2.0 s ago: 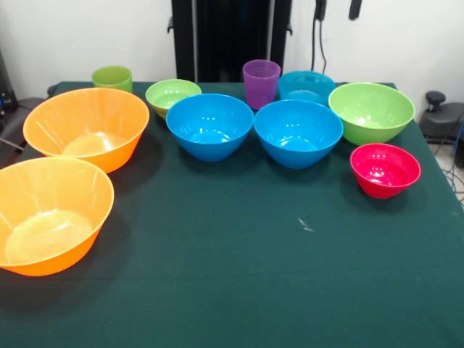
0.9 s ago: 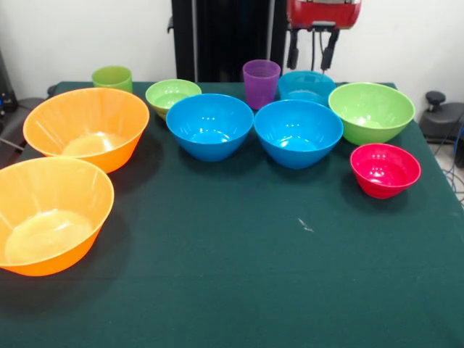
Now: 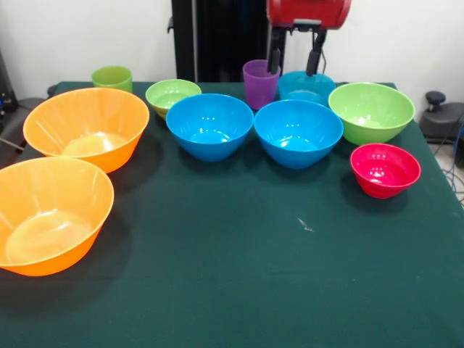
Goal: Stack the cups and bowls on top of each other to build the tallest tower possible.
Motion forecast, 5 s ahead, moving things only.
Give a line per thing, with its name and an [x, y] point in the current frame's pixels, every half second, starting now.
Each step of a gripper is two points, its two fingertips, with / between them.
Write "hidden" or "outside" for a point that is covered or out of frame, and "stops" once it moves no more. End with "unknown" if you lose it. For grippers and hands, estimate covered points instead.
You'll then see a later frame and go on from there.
gripper: [309, 74]/[280, 72] [299, 91]/[269, 89] [277, 117]/[247, 116] [253, 134]/[223, 133] [232, 136]/[199, 134] [213, 128]/[179, 126] [186, 129]/[149, 128] [167, 131]/[128, 130] [153, 146]/[113, 146] [120, 152]/[82, 152] [87, 160]/[48, 157]

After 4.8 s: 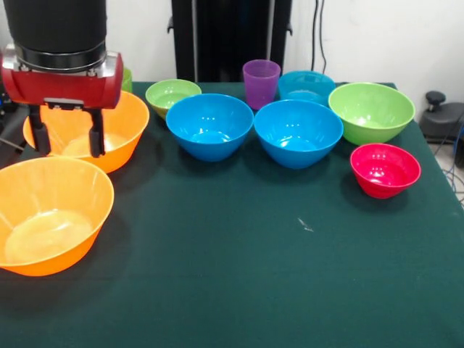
gripper: [97, 155]/[58, 154] [86, 166]/[46, 164] [105, 172]/[67, 171] [117, 175]/[81, 174] [121, 182]/[85, 181] [138, 203]/[102, 203] [153, 217]/[118, 218] [157, 220]/[124, 222] [148, 218]/[116, 219] [133, 215]/[100, 216] [123, 212]/[90, 212]

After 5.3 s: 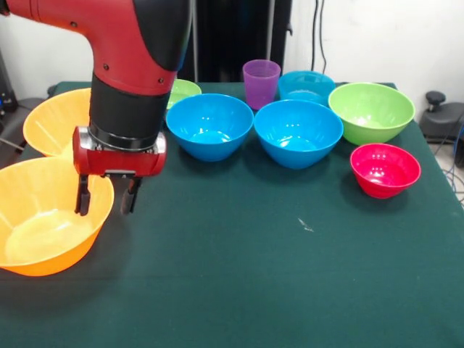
large orange bowl: [43, 216] [43, 216] [42, 217] [42, 217] [42, 217] [41, 217] [32, 224] [21, 232] [23, 232] [33, 228] [45, 225]
gripper: [124, 213]/[92, 213] [134, 225]/[104, 226] [126, 228]/[97, 229] [121, 227]/[92, 227] [115, 224]/[86, 224] [110, 222]/[80, 222] [102, 220]/[80, 220] [91, 220]/[91, 220] [94, 218]/[94, 218] [107, 209]/[107, 209] [121, 201]/[121, 201]

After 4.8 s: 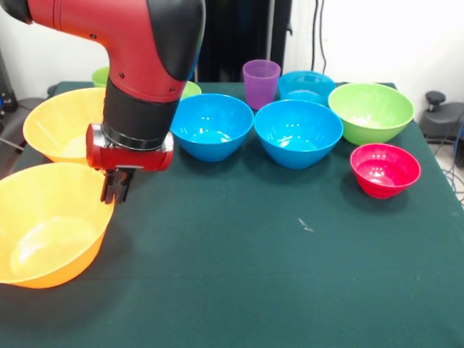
large orange bowl: [40, 225] [53, 223] [71, 222] [102, 217] [126, 213] [143, 213] [160, 213] [186, 212] [195, 211] [200, 211] [204, 212]
gripper: [115, 203]/[115, 203] [132, 201]/[132, 201] [147, 207]/[147, 207] [179, 208]/[179, 208] [203, 206]/[203, 206] [220, 206]/[220, 206] [233, 204]/[233, 204] [258, 202]/[258, 202] [268, 199]/[268, 199] [272, 198]/[272, 198] [289, 201]/[262, 194]

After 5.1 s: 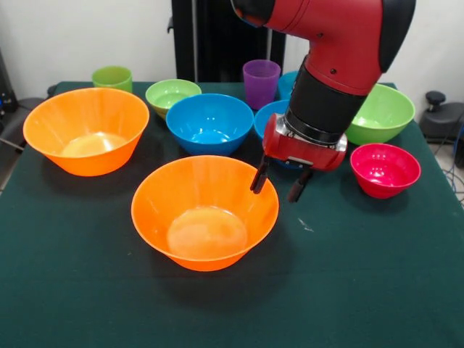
gripper: [289, 201]/[262, 194] [290, 200]/[263, 193] [305, 173]/[276, 166] [304, 133]/[275, 129] [317, 117]/[288, 114] [331, 91]/[303, 90] [317, 73]/[291, 71] [294, 72]/[269, 71] [273, 69]/[248, 67] [260, 54]/[237, 52] [259, 49]/[236, 47]

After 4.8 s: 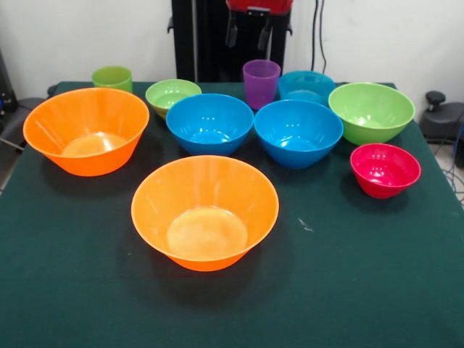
gripper: [260, 48]/[236, 45] [259, 52]/[237, 51] [261, 65]/[240, 65] [261, 68]/[240, 68] [262, 57]/[242, 58] [261, 52]/[240, 52] [254, 58]/[234, 59] [251, 60]/[233, 61] [245, 57]/[228, 59] [241, 56]/[224, 57] [241, 57]/[223, 58]

